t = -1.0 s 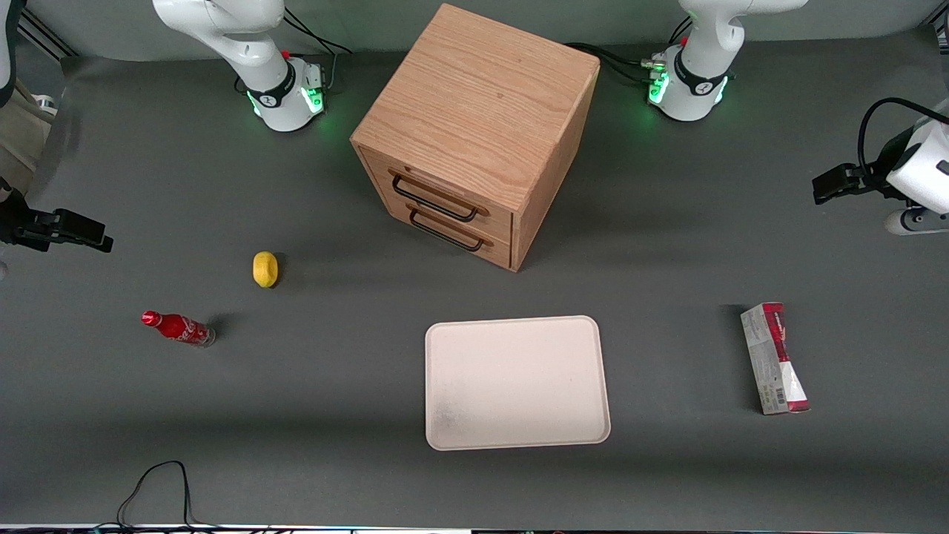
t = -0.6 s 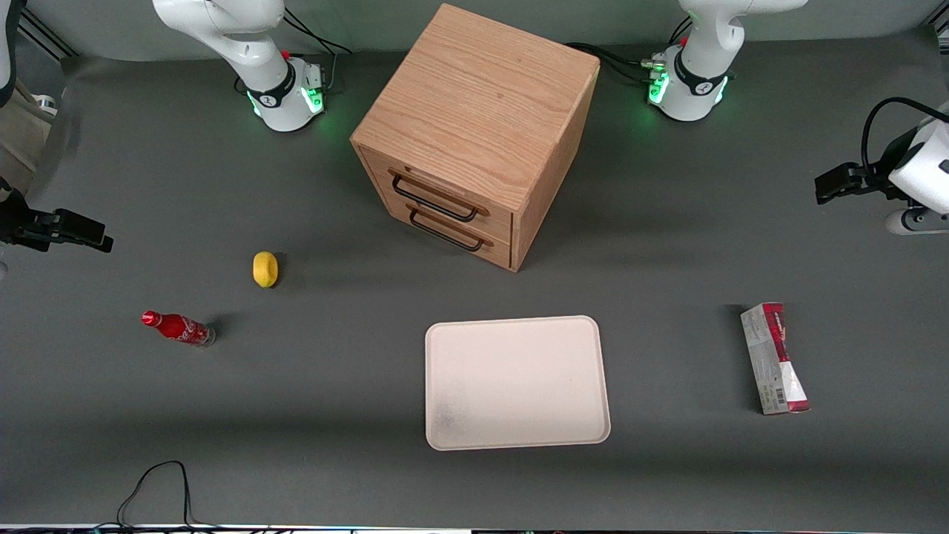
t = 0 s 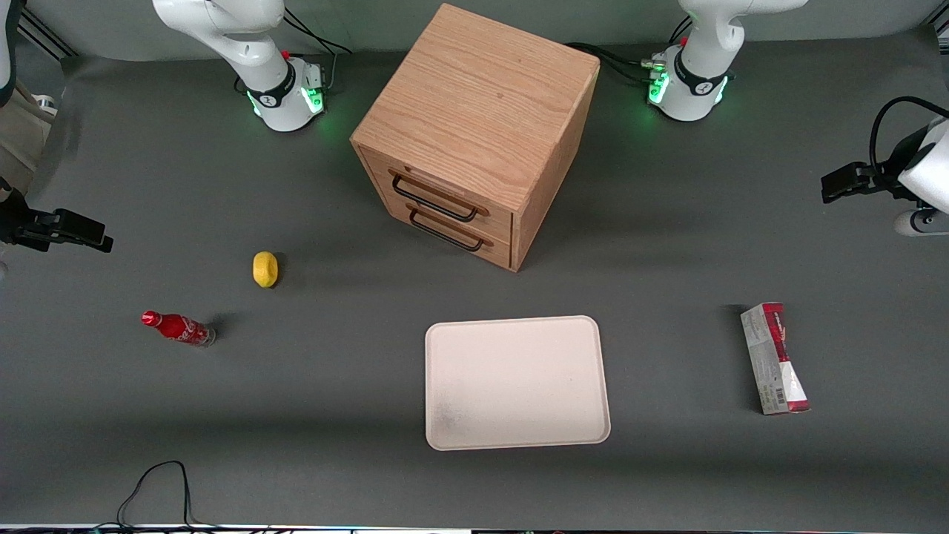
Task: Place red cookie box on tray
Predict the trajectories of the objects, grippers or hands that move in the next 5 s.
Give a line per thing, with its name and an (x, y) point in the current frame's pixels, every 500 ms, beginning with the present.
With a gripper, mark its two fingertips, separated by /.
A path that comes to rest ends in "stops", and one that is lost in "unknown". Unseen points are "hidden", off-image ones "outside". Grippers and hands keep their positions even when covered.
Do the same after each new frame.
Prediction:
red and white cookie box: (774, 357) (774, 357) (774, 357) (774, 357) (774, 357) (774, 357) (774, 357) (774, 357) (774, 357) (772, 356) (792, 340)
gripper: (826, 198)/(891, 194) (826, 212)/(888, 207) (861, 251)/(925, 243) (875, 306)/(941, 300) (859, 314)/(922, 311) (822, 352)/(877, 350) (777, 360)/(823, 359) (756, 361)/(800, 362) (752, 359)/(791, 361) (769, 361)/(773, 361) (780, 347)/(782, 347)

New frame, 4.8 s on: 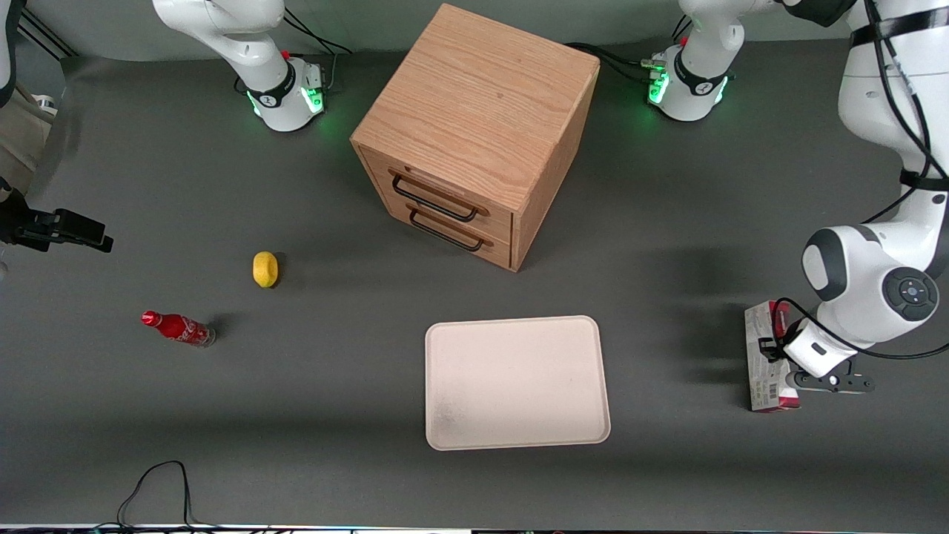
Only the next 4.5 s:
red and white cookie box: (771, 356) (827, 312) (838, 296) (730, 323) (646, 353) (590, 378) stops
gripper: (771, 359)/(772, 359) (821, 318)/(823, 318) (847, 298)/(849, 298) (737, 317)/(739, 317) (625, 364)/(626, 363) (587, 382)/(589, 382) (584, 382)/(585, 382) (578, 383)/(594, 382) (604, 368)/(652, 363) (732, 315)/(789, 308)

